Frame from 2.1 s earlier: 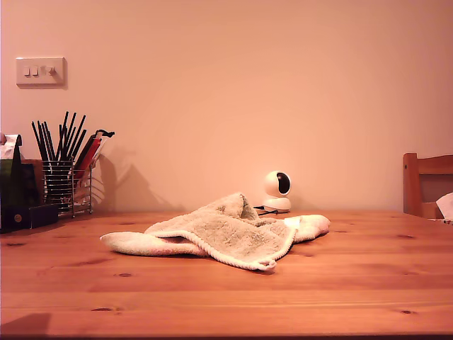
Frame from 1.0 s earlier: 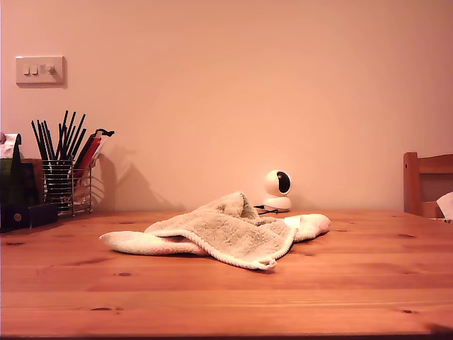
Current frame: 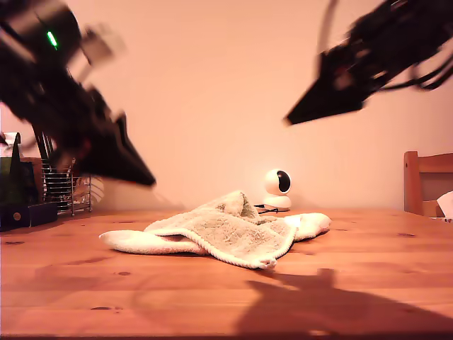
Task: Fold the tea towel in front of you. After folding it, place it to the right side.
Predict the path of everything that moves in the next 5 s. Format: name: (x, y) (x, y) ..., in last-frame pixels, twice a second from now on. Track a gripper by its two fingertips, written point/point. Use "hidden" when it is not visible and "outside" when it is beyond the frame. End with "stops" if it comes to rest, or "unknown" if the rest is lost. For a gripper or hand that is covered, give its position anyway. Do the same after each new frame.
beige tea towel: (231, 230) (231, 230) (231, 230) (231, 230) (231, 230) (231, 230) (229, 226) (226, 219) (226, 220) (227, 219) (230, 215)
robot's left gripper: (153, 181)/(153, 182) (163, 179)/(163, 188) (162, 180)/(162, 189) (163, 180)/(162, 189) (163, 180)/(162, 189) (163, 180)/(162, 189) (162, 175)/(162, 185) (171, 196)/(169, 217) (179, 205)/(177, 225) (181, 216)/(177, 238) (184, 215)/(180, 237)
robot's right gripper: (290, 121)/(296, 115) (245, 209)/(255, 195) (230, 246)/(240, 231) (235, 264)/(244, 248) (247, 270)/(255, 257) (251, 268)/(251, 267) (259, 253)/(260, 252) (245, 221)/(245, 221) (248, 226)/(249, 225) (248, 226)/(248, 225) (239, 187)/(240, 187)

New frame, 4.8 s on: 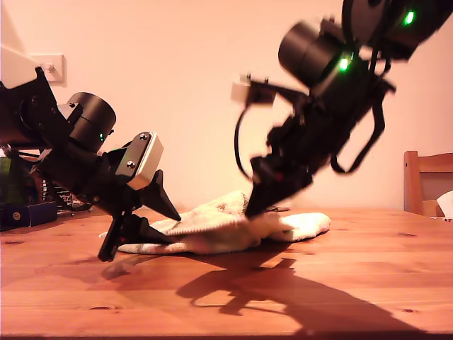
beige tea towel: (228, 217) (234, 213) (232, 212) (247, 194) (283, 174) (310, 181) (306, 212) (278, 222) (243, 228) (194, 225) (170, 217)
white towel: (214, 234) (217, 237) (217, 237) (217, 237) (217, 237) (217, 237) (217, 237) (213, 234) (193, 233) (154, 232) (134, 230)
robot's left gripper: (182, 222)/(177, 244) (178, 212)/(174, 233) (162, 225)/(162, 226) (211, 163)/(211, 163) (268, 131)/(269, 131) (329, 146)/(330, 147) (284, 211)/(285, 211) (257, 226)/(258, 227) (208, 241)/(209, 241) (146, 241)/(146, 241) (120, 229)/(120, 230)
robot's right gripper: (247, 222)/(247, 221) (246, 192)/(247, 192) (245, 189)/(246, 189) (254, 145)/(254, 145) (317, 110)/(317, 110) (327, 98)/(328, 97) (309, 182)/(310, 181) (299, 213)/(300, 213) (246, 218)/(247, 218) (196, 213)/(196, 213) (171, 182)/(172, 182)

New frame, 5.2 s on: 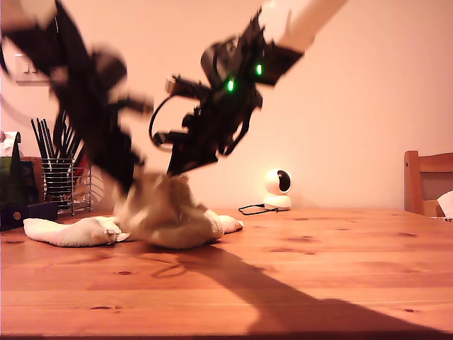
beige tea towel: (167, 212) (180, 169) (180, 151) (189, 142) (195, 157) (197, 190) (177, 192) (170, 212) (124, 254) (124, 257) (127, 261)
robot's left gripper: (130, 190)/(131, 190) (131, 141)/(132, 141) (140, 105)/(141, 106) (143, 73)/(143, 73) (137, 103)/(137, 103) (146, 146)/(147, 146) (106, 136)/(107, 136) (83, 192)/(83, 191) (57, 208)/(57, 208) (53, 214)/(53, 214) (70, 219)/(70, 219)
robot's right gripper: (172, 175)/(172, 175) (225, 114)/(226, 114) (242, 86)/(243, 85) (256, 31)/(256, 31) (260, 72)/(260, 71) (253, 128)/(254, 128) (262, 128)/(263, 128) (283, 160)/(283, 160) (312, 162)/(313, 162) (179, 157)/(189, 158) (105, 187)/(120, 189)

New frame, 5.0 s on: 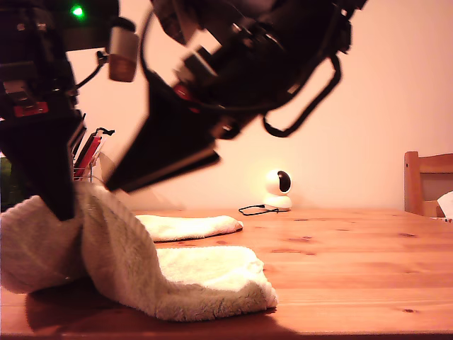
beige tea towel: (127, 261) (125, 258) (116, 247) (113, 237) (121, 236) (134, 240) (167, 264) (176, 253) (179, 258) (186, 264) (190, 262)
robot's left gripper: (70, 219)/(70, 219) (66, 221)/(66, 221) (55, 182)/(55, 182) (23, 181)/(22, 181) (30, 178)/(29, 178) (22, 178)/(22, 178) (61, 256)/(61, 255) (80, 257)/(80, 257) (91, 237)/(91, 237) (86, 232)/(90, 233) (100, 236)/(102, 235)
robot's right gripper: (105, 187)/(120, 189) (102, 253)/(117, 249) (118, 273)/(131, 265) (160, 275)/(169, 269) (175, 278)/(179, 276) (227, 250)/(228, 250) (258, 258)/(259, 258) (242, 210)/(243, 210) (239, 255)/(240, 254) (239, 236)/(248, 231) (250, 221)/(263, 221)

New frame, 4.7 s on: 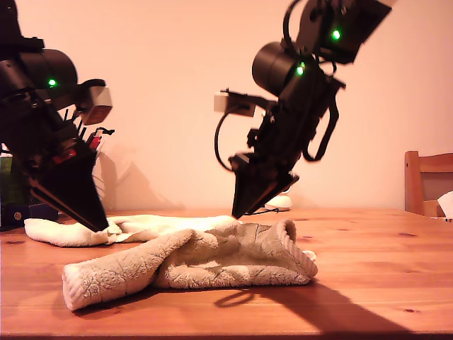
beige tea towel: (190, 262) (190, 263) (191, 263) (193, 264) (194, 264) (194, 264) (194, 264) (195, 266) (205, 268) (202, 265) (193, 266)
robot's left gripper: (100, 231)/(105, 230) (102, 236)/(103, 235) (110, 281)/(111, 281) (126, 295)/(127, 295) (127, 296)/(128, 295) (127, 295)/(128, 295) (127, 295)/(128, 295) (121, 298)/(122, 297) (96, 306)/(97, 306) (79, 309)/(80, 309) (77, 302)/(78, 302)
robot's right gripper: (235, 220)/(247, 216) (261, 225)/(276, 228) (287, 204)/(305, 209) (282, 181)/(302, 188) (277, 218)/(297, 223) (279, 241)/(300, 247) (252, 242)/(274, 249) (289, 280)/(290, 280) (326, 276)/(327, 276) (332, 242)/(333, 242) (326, 230)/(338, 230)

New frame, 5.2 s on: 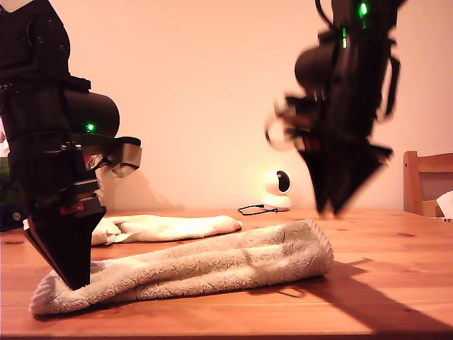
beige tea towel: (190, 267) (184, 275) (184, 276) (180, 276) (179, 276) (181, 272) (185, 271) (189, 272) (201, 269) (203, 263) (198, 263)
robot's left gripper: (75, 301)/(75, 301) (92, 318)/(93, 317) (96, 317)/(96, 317) (93, 321)/(93, 321) (83, 309)/(83, 309) (89, 291)/(89, 291) (100, 260)/(100, 260) (88, 287)/(88, 287) (86, 292)/(86, 292) (97, 273)/(97, 273) (94, 282)/(94, 282)
robot's right gripper: (320, 213)/(332, 214) (266, 190)/(266, 191) (265, 252)/(266, 252) (258, 256)/(258, 256) (265, 268)/(265, 268) (266, 269)/(266, 269) (270, 272)/(271, 272) (276, 276)/(277, 276) (297, 280)/(297, 280) (275, 276)/(275, 276) (244, 237)/(265, 242)

